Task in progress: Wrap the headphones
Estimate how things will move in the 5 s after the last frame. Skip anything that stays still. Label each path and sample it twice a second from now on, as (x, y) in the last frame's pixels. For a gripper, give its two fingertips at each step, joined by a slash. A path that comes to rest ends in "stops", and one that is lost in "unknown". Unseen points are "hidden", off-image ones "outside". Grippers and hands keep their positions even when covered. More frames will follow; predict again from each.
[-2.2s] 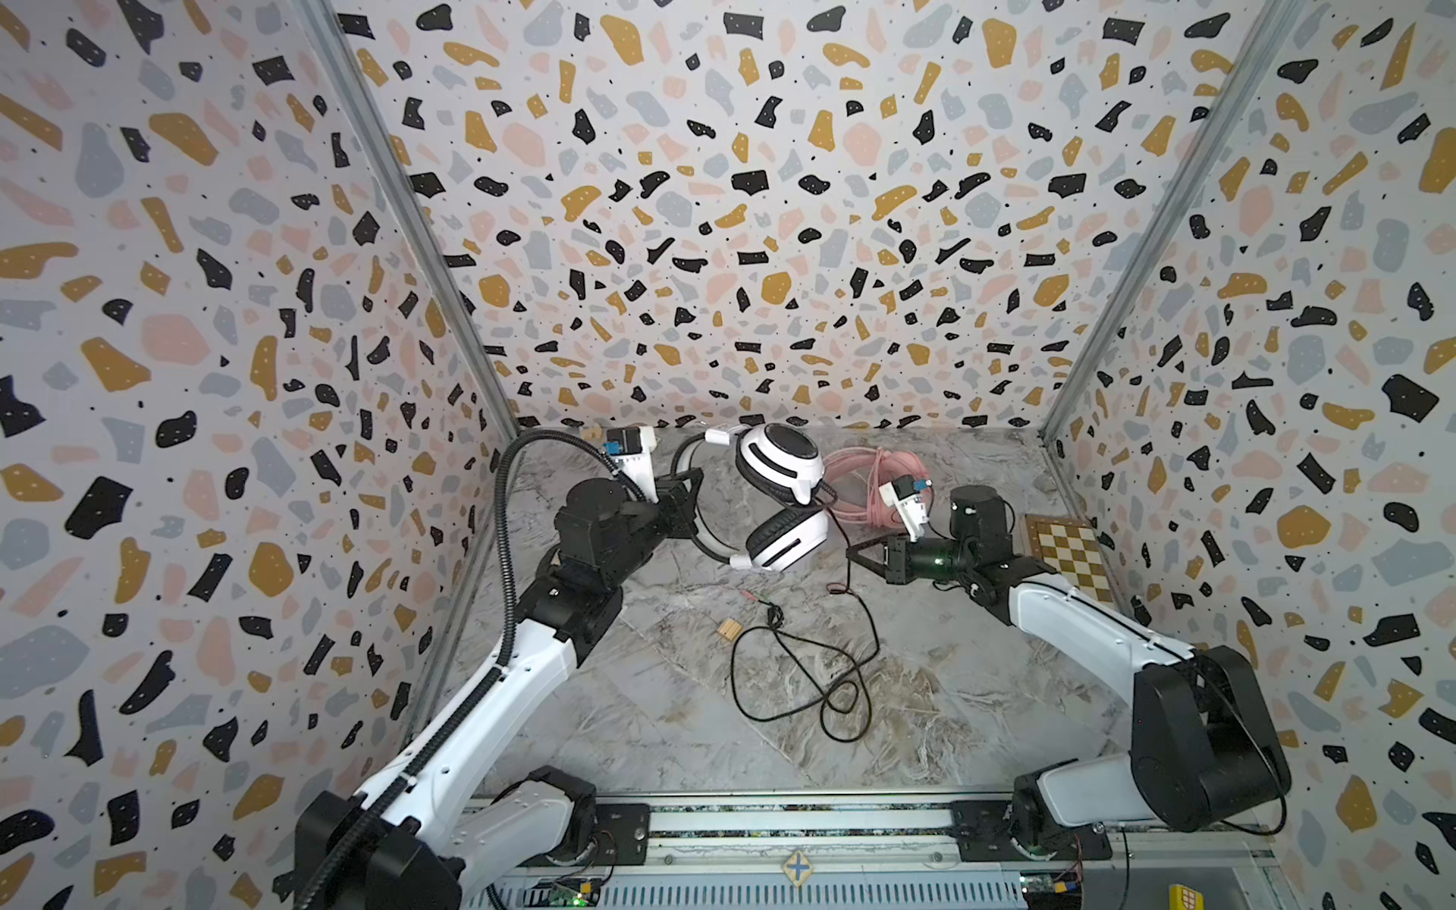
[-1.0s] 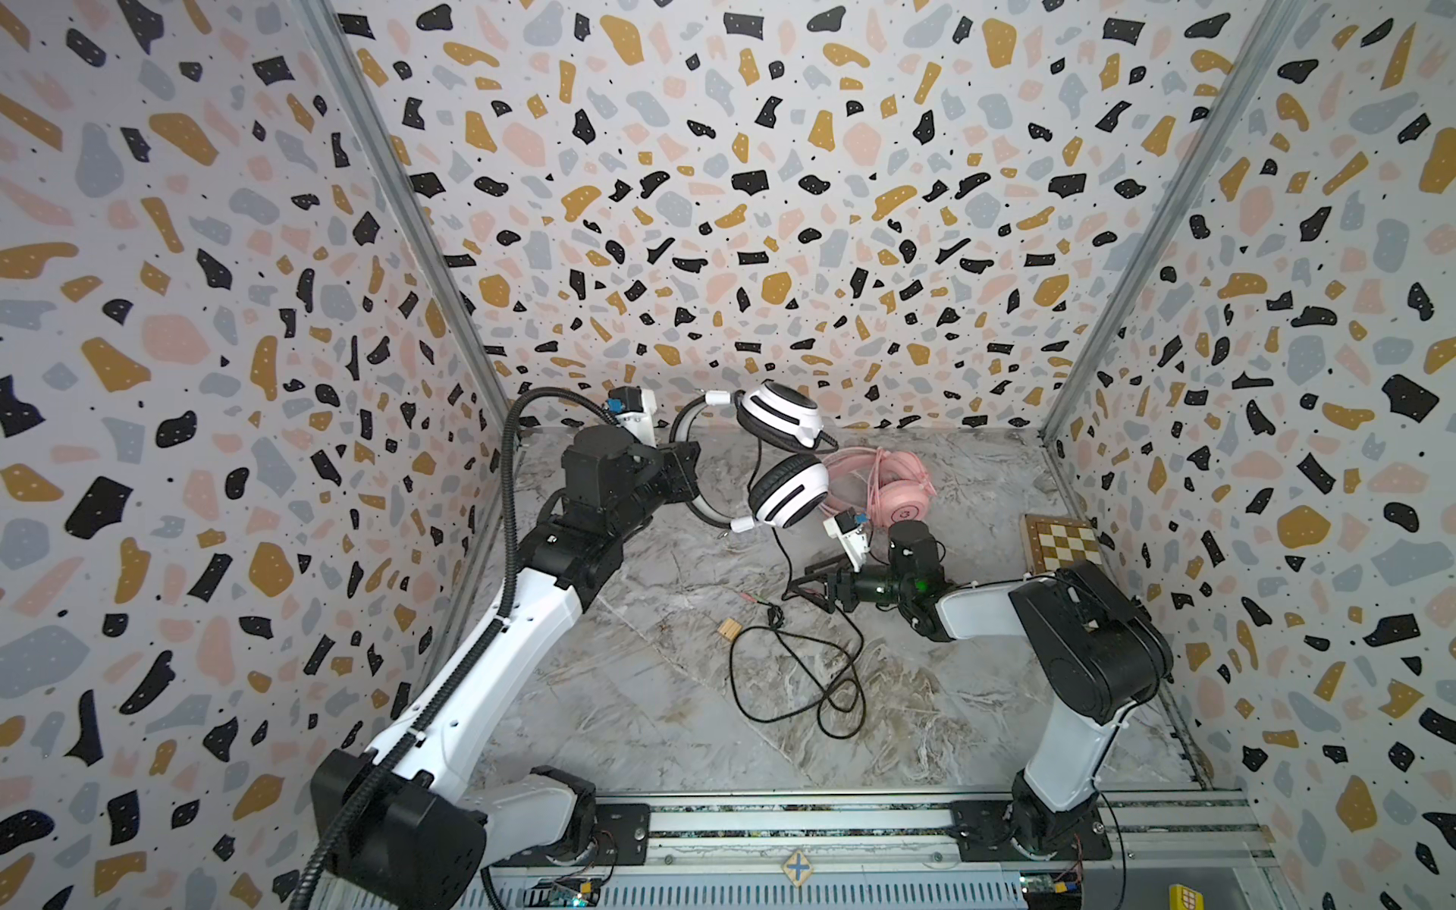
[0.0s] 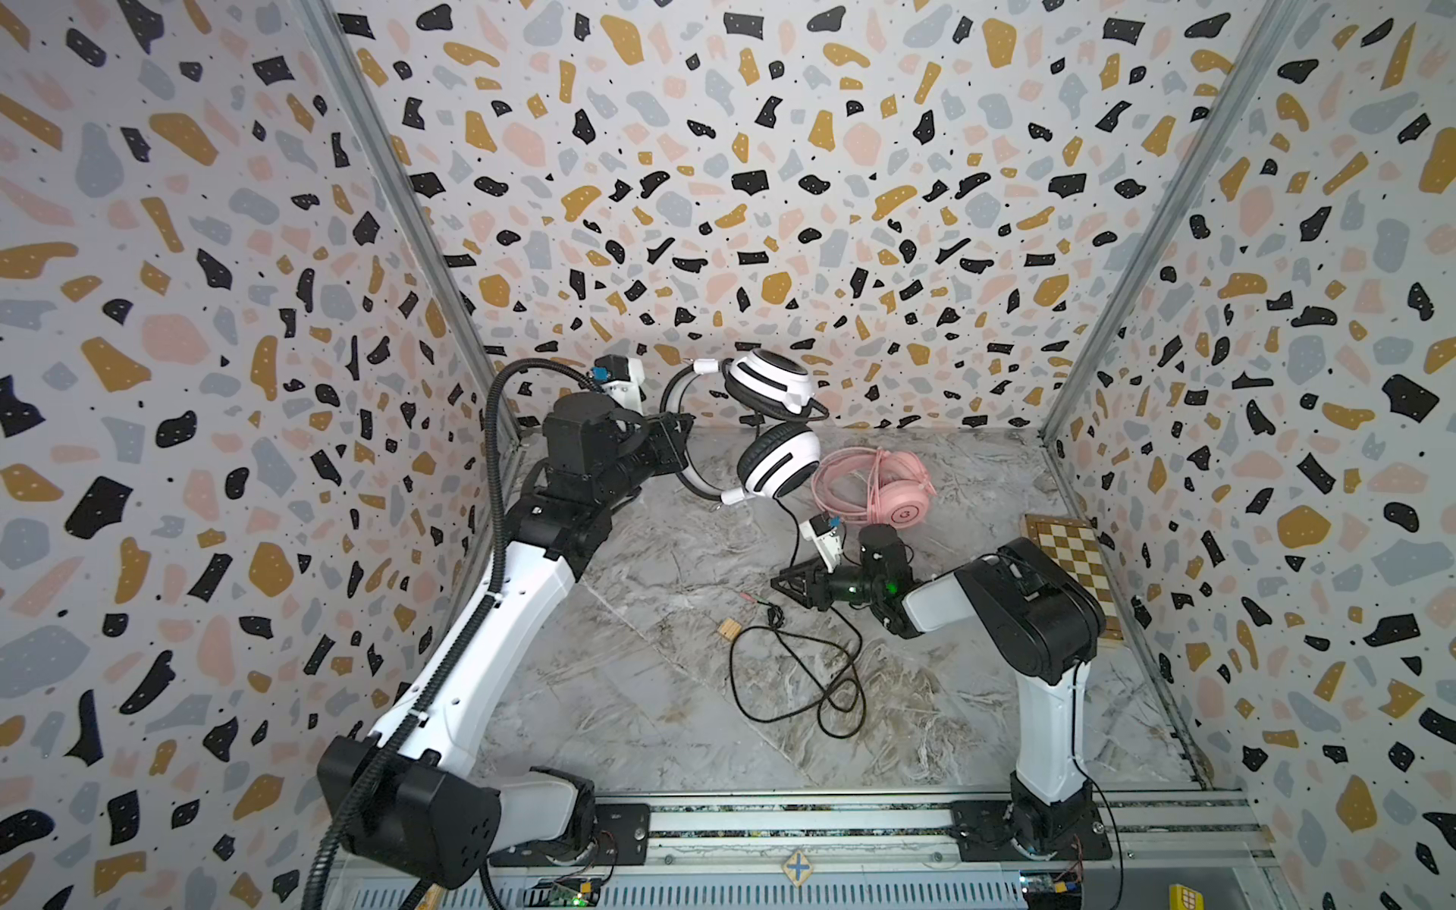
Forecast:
white and black wired headphones: (755, 428) (729, 423) (698, 417) (680, 422) (712, 473) (742, 522) (768, 561) (788, 582) (793, 570) (798, 557) (789, 518)
robot's left gripper: (688, 419)/(691, 419) (649, 419)/(652, 418) (607, 424)/(610, 422) (593, 436)/(596, 434) (620, 474)/(624, 473) (664, 508)/(668, 508) (698, 524)/(701, 526) (726, 546)/(728, 547) (727, 528)/(730, 529) (738, 512)/(740, 513) (723, 476)/(726, 477)
robot's right gripper: (773, 582)/(780, 576) (793, 597)/(794, 596) (792, 631)/(793, 631) (808, 613)/(809, 612) (822, 537)/(823, 536) (849, 481)/(850, 480) (848, 462)/(850, 461) (825, 467)/(826, 466) (818, 527)/(819, 527) (802, 532)/(807, 526) (812, 552)/(822, 544)

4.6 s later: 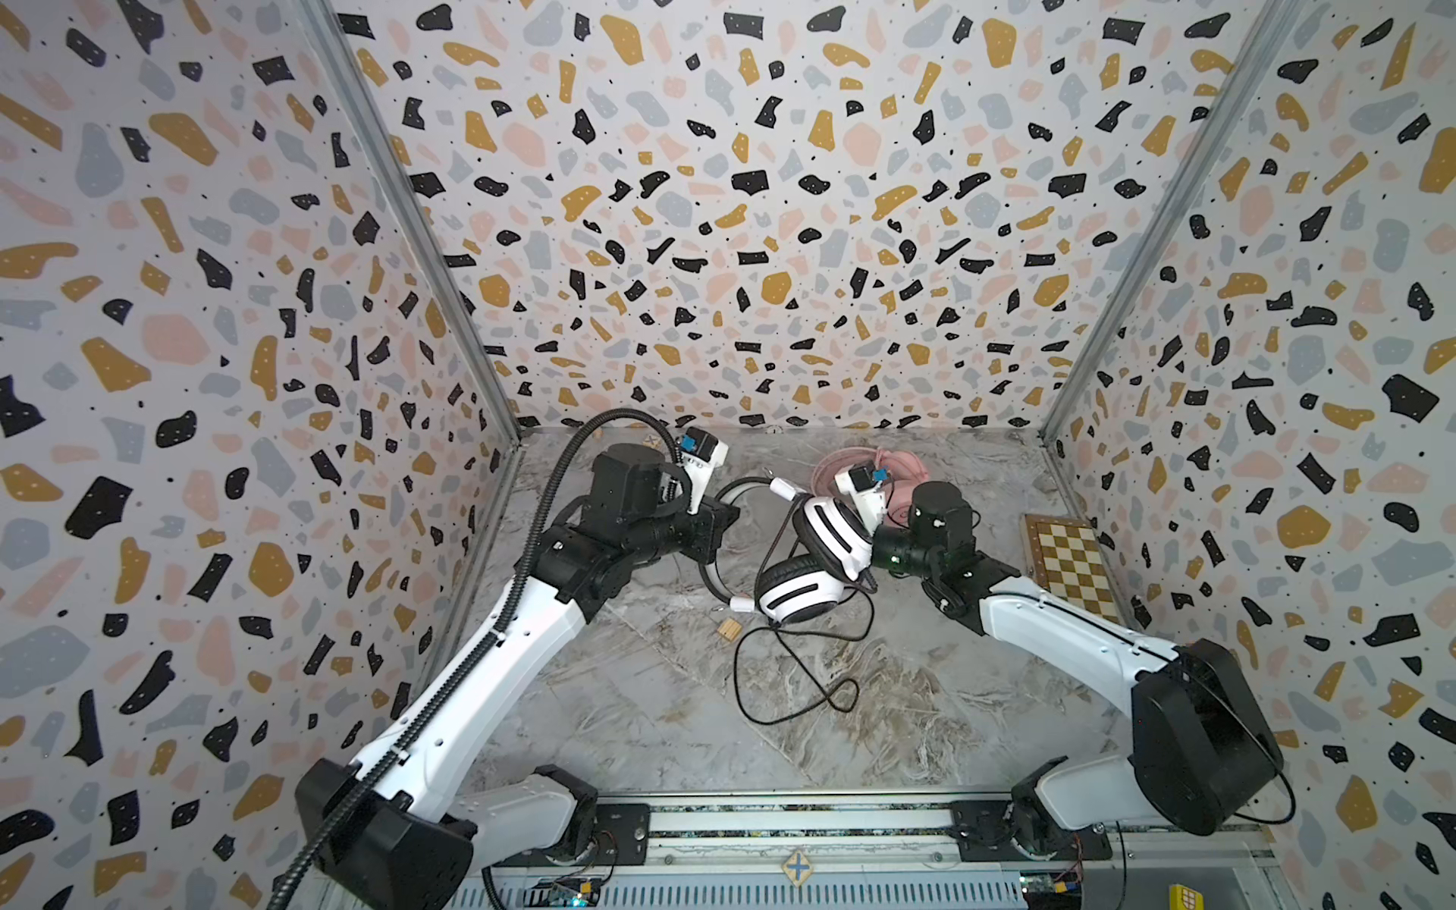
white and black wired headphones: (798, 555) (787, 512) (781, 493) (769, 467) (734, 452) (698, 451) (751, 520) (780, 567) (771, 569) (759, 550) (767, 553)
robot's left gripper: (737, 512)/(740, 513) (721, 472)/(724, 473) (714, 461)/(718, 462) (702, 446)/(705, 446) (633, 448)/(636, 446) (610, 466)/(613, 464) (678, 509)/(682, 510) (714, 543)/(717, 544) (698, 536)/(702, 538) (663, 508)/(667, 509) (694, 526)/(697, 528)
robot's right gripper: (800, 536)/(807, 529) (812, 553)/(823, 545) (796, 569)/(805, 561) (789, 584)/(790, 584) (794, 637)/(795, 636) (807, 617)/(808, 616) (839, 538)/(841, 536) (840, 487)/(841, 485) (841, 488)/(842, 487) (855, 489)/(857, 488) (835, 468)/(836, 467)

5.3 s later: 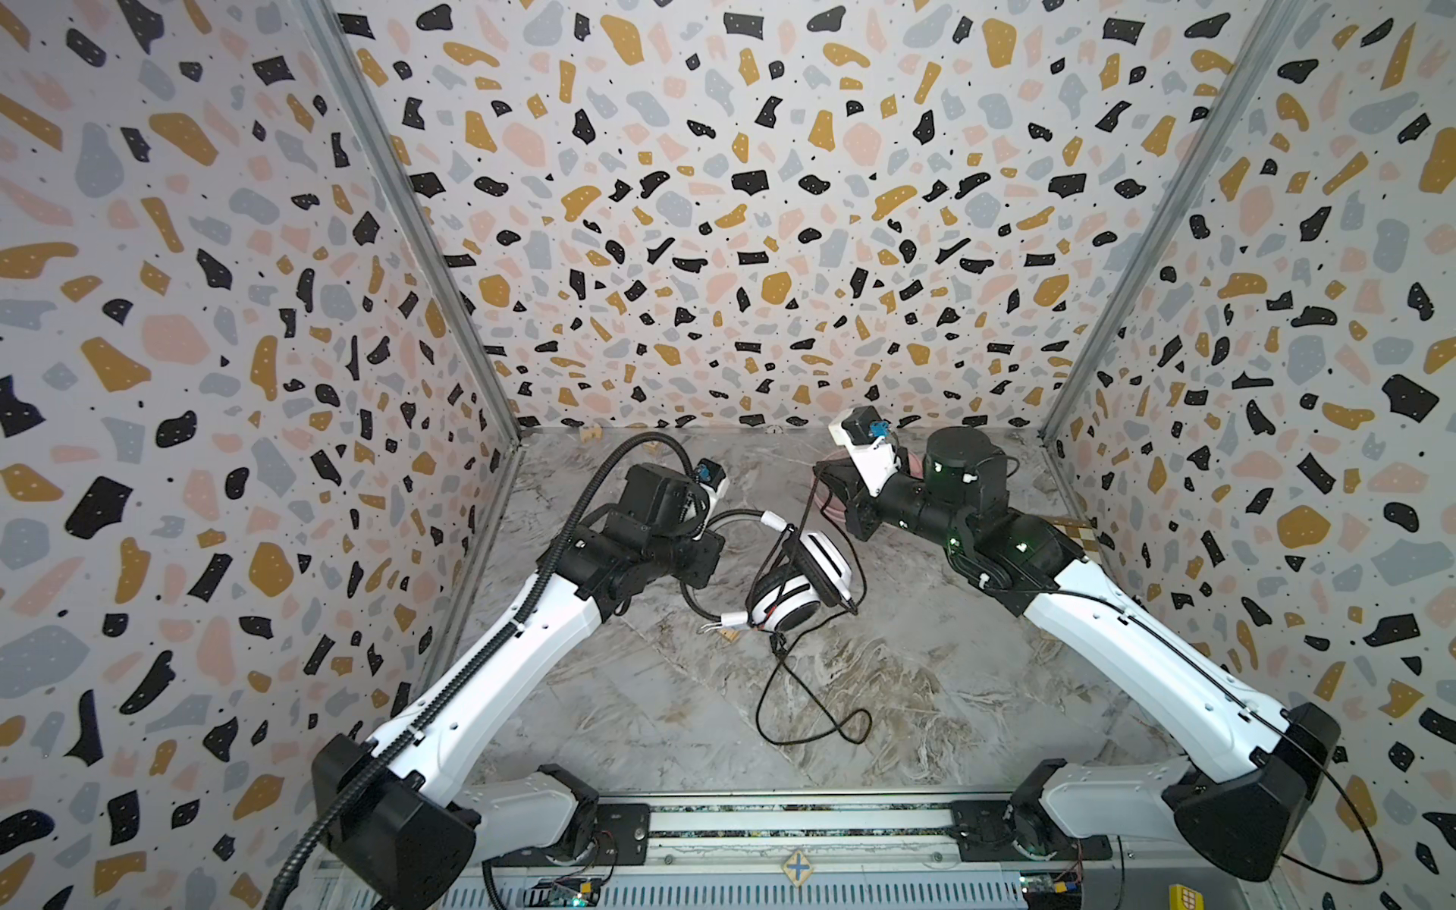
white and black wired headphones: (783, 573) (798, 598) (810, 581) (818, 567) (821, 535) (812, 487) (778, 421) (775, 416) (773, 412) (725, 397) (709, 441)
robot's left gripper: (713, 543)/(716, 545) (740, 561)/(743, 563) (741, 537)/(744, 538) (754, 529)/(757, 531) (752, 494)/(755, 496) (739, 452)/(742, 453) (711, 405)/(714, 406) (709, 402)/(712, 402) (709, 399)/(712, 399) (642, 411)/(645, 409) (630, 454)/(633, 452)
robot's right gripper: (815, 469)/(816, 468) (801, 470)/(802, 469) (835, 499)/(836, 498) (821, 517)/(827, 512) (811, 541)/(820, 534) (803, 563)/(813, 557) (800, 585)/(809, 580) (796, 580)/(803, 575) (788, 587)/(788, 587) (800, 622)/(801, 621) (802, 604)/(803, 603)

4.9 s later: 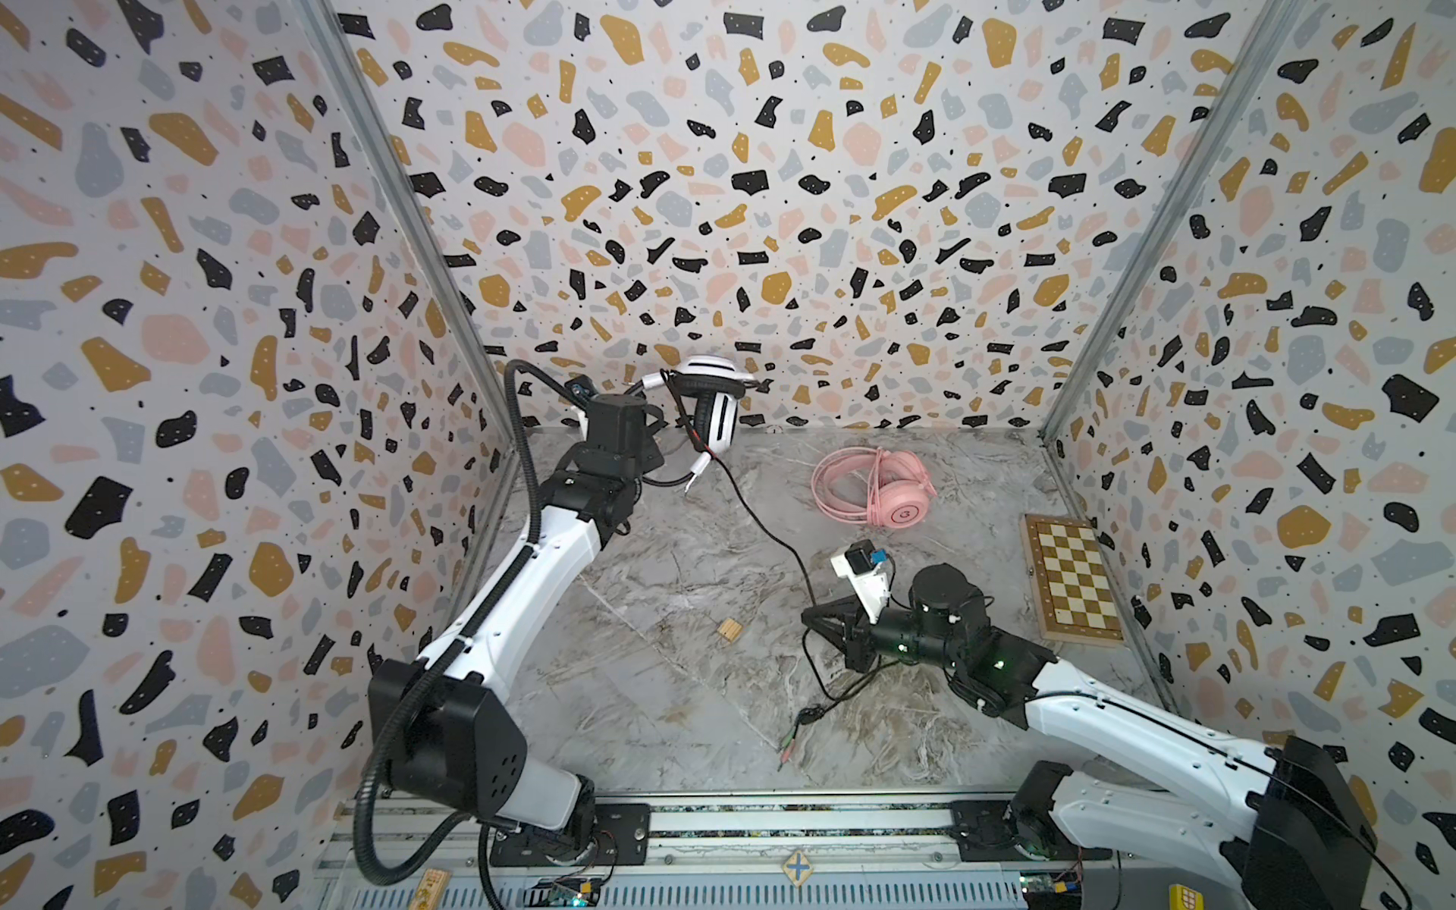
white and black wired headphones: (694, 419) (757, 521) (777, 584) (803, 621) (811, 585) (817, 545) (815, 503) (795, 454) (733, 411) (707, 432) (733, 494)
robot's left gripper: (622, 440)/(625, 439) (682, 517)/(685, 517) (709, 557)/(712, 558) (752, 596)/(755, 597) (778, 574)/(780, 575) (765, 502)/(768, 504) (757, 477)/(760, 478) (742, 424)/(745, 425) (646, 409)/(649, 408) (615, 438)/(619, 438) (646, 495)/(649, 495)
robot's right gripper: (801, 618)/(802, 617) (830, 539)/(831, 538) (870, 496)/(872, 495) (834, 497)/(836, 496) (823, 540)/(825, 539) (805, 564)/(817, 556) (773, 559)/(783, 551) (774, 570)/(778, 567) (793, 599)/(794, 598) (807, 607)/(808, 606) (840, 546)/(841, 545)

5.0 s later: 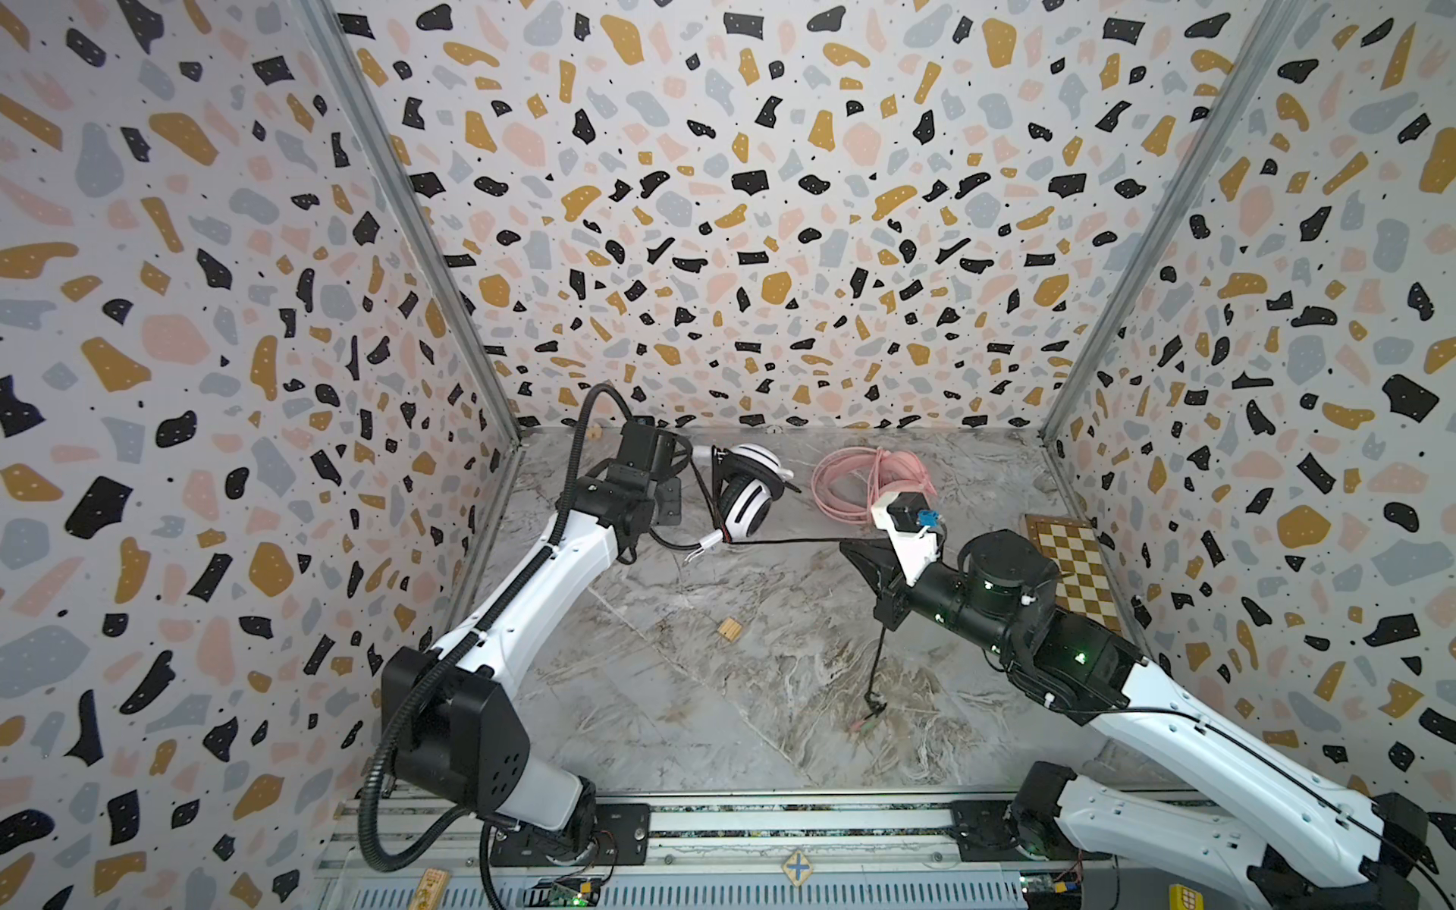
white and black wired headphones: (733, 494) (767, 542) (793, 576) (803, 584) (805, 576) (806, 559) (806, 536) (805, 519) (803, 504) (796, 494) (787, 485)
robot's left gripper: (646, 495)/(649, 495) (703, 527)/(706, 528) (731, 547)/(734, 548) (739, 549)/(741, 550) (745, 542)/(748, 544) (743, 524)/(746, 525) (740, 502)/(743, 503) (743, 484)/(746, 485) (740, 474)/(743, 475) (731, 470)/(734, 471) (720, 463)/(724, 464)
robot's right gripper: (841, 546)/(841, 545) (809, 504)/(810, 503) (828, 484)/(830, 482) (821, 514)/(832, 507) (821, 522)/(833, 514) (819, 531)/(833, 522) (825, 538)/(834, 533) (817, 547)/(825, 542) (814, 556)/(820, 552) (814, 569)/(819, 566) (817, 571)/(817, 571)

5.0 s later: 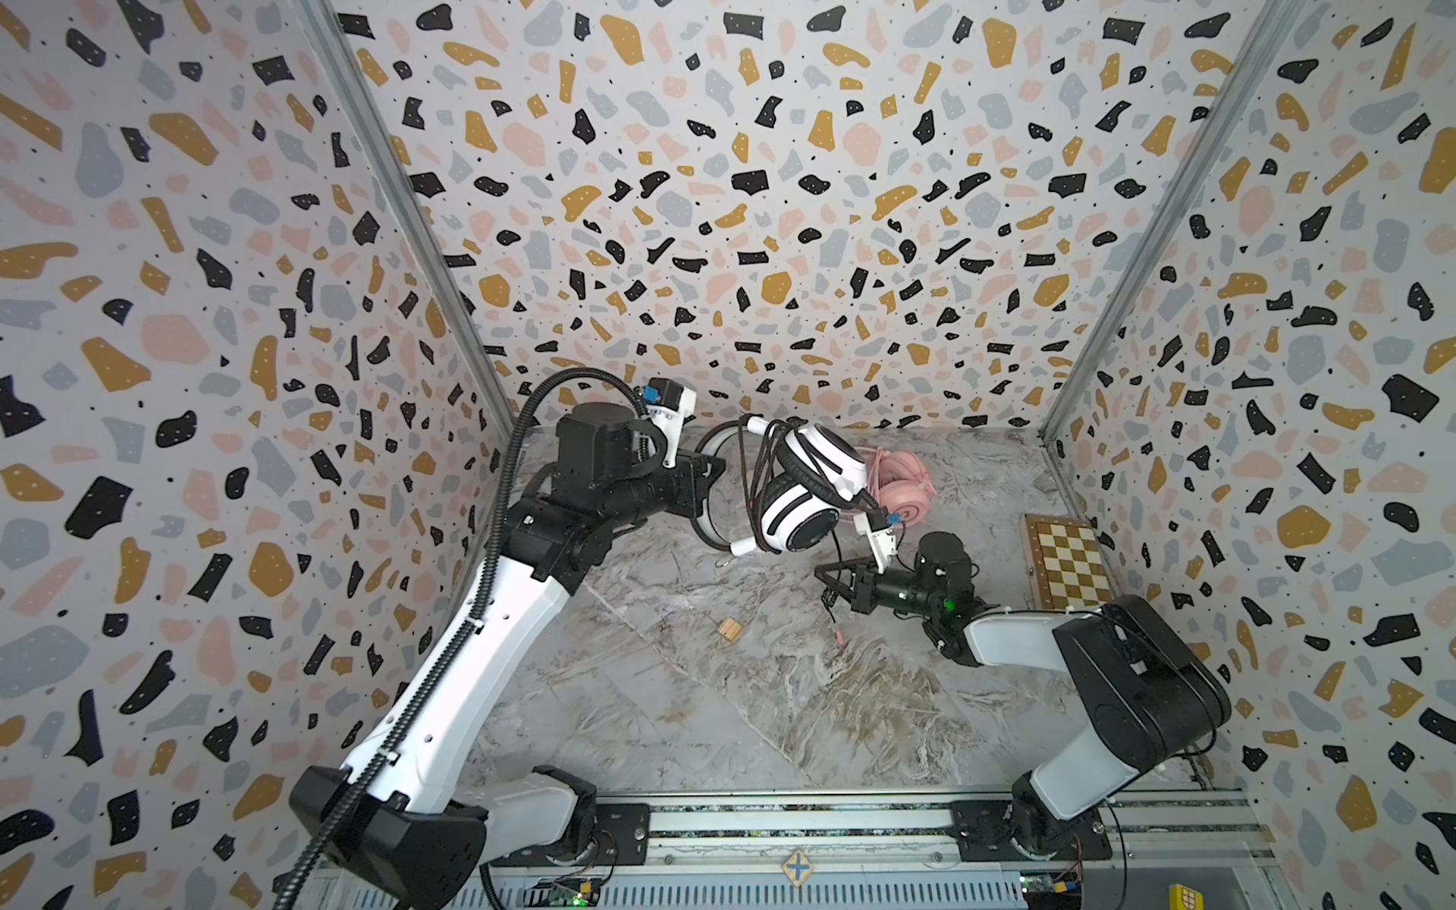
white and black wired headphones: (787, 485) (735, 448) (751, 489) (787, 542) (814, 553) (825, 520) (800, 481) (776, 444) (753, 414) (739, 395) (748, 421)
robot's left gripper: (720, 463)/(724, 464) (652, 459)/(656, 458) (668, 493)/(671, 493) (710, 523)/(713, 524) (750, 537)/(753, 538) (776, 521)/(779, 521) (769, 493)/(771, 492) (727, 464)/(729, 463) (713, 444)/(715, 443) (706, 422)/(708, 420) (689, 437)/(691, 435)
robot's right gripper: (817, 571)/(817, 571) (794, 604)/(795, 604) (781, 599)/(782, 597) (793, 560)/(794, 558) (766, 586)/(767, 584) (749, 604)/(749, 603) (746, 632)/(746, 631) (805, 625)/(806, 624) (846, 577)/(847, 577) (807, 553)/(808, 553) (772, 598)/(773, 598)

